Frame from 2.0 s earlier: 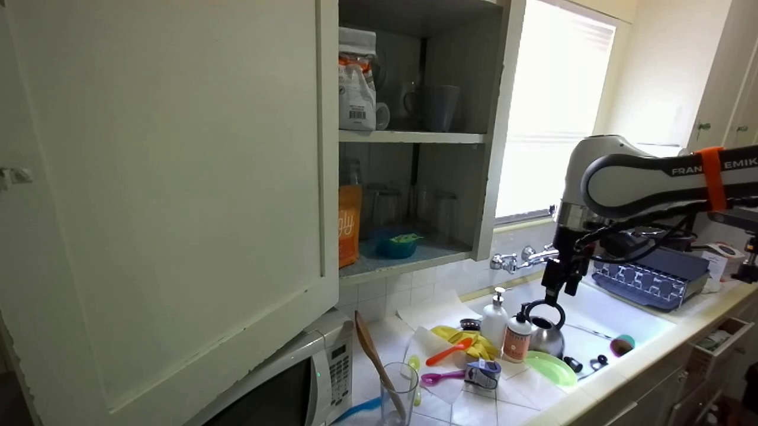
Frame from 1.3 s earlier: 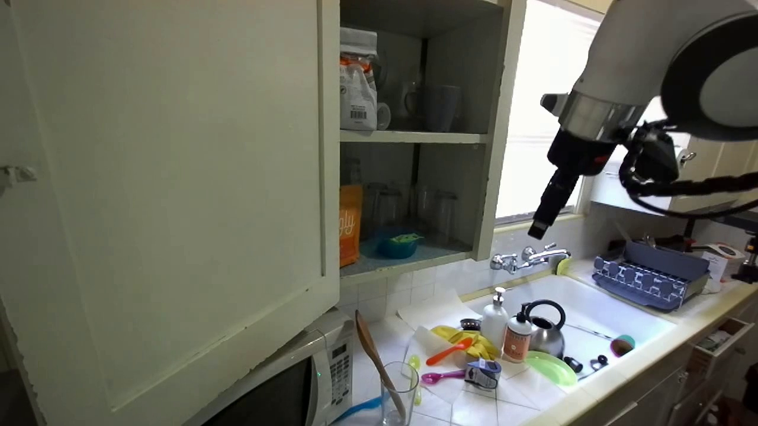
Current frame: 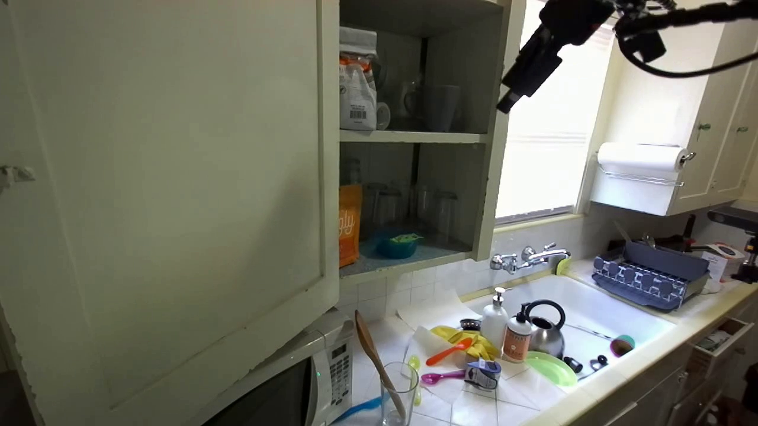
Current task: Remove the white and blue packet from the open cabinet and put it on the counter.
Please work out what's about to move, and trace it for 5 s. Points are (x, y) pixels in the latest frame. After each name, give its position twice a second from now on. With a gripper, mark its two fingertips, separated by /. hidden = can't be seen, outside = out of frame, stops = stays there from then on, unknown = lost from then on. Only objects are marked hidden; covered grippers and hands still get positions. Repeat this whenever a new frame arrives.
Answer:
white packet with orange stripe: (355, 80) (355, 80) (355, 80) (355, 80) (355, 80) (355, 80) (355, 80) (355, 79) (364, 76) (388, 72) (413, 89)
gripper: (504, 84)/(500, 108) (439, 30)/(434, 46) (422, 25)/(418, 38) (413, 44)/(406, 59) (396, 37)/(386, 50) (382, 34)/(373, 47) (370, 44)/(364, 52) (363, 45)/(362, 46) (373, 38)/(373, 39) (400, 22)/(400, 23) (444, 33)/(445, 34)

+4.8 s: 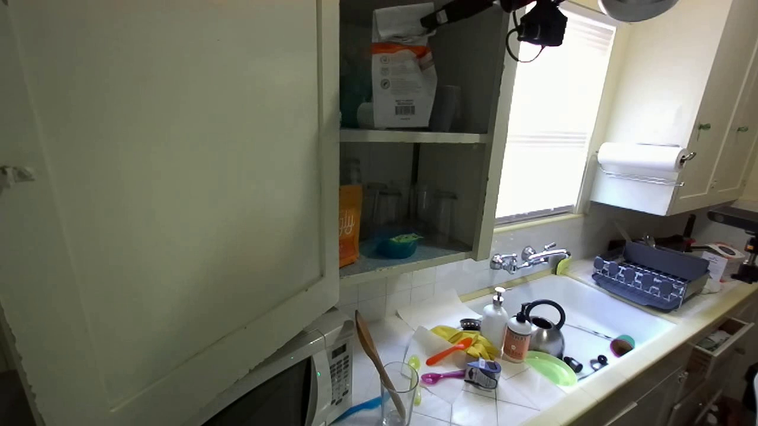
white packet with orange stripe: (403, 70) (429, 117) (456, 163) (458, 217) (459, 270) (459, 290) (464, 332) (471, 356) (457, 364) (441, 364) (437, 370)
gripper: (423, 28)/(423, 28) (470, 55)/(470, 56) (477, 129)/(477, 130) (476, 243)/(475, 244) (471, 243)/(470, 244) (468, 251)/(467, 253) (460, 305)/(460, 307) (468, 323)/(468, 325) (455, 334)/(456, 336) (441, 334)/(441, 336) (433, 339)/(433, 342)

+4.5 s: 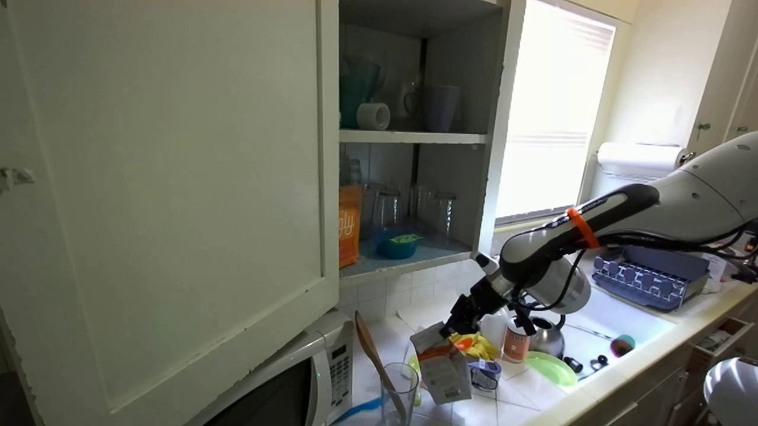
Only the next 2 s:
white packet with orange stripe: (442, 363) (436, 369) (452, 382) stops
gripper: (441, 334)/(442, 336) (434, 339)/(434, 342) (430, 329)/(428, 344) (448, 327)/(442, 345) (469, 320)/(462, 339)

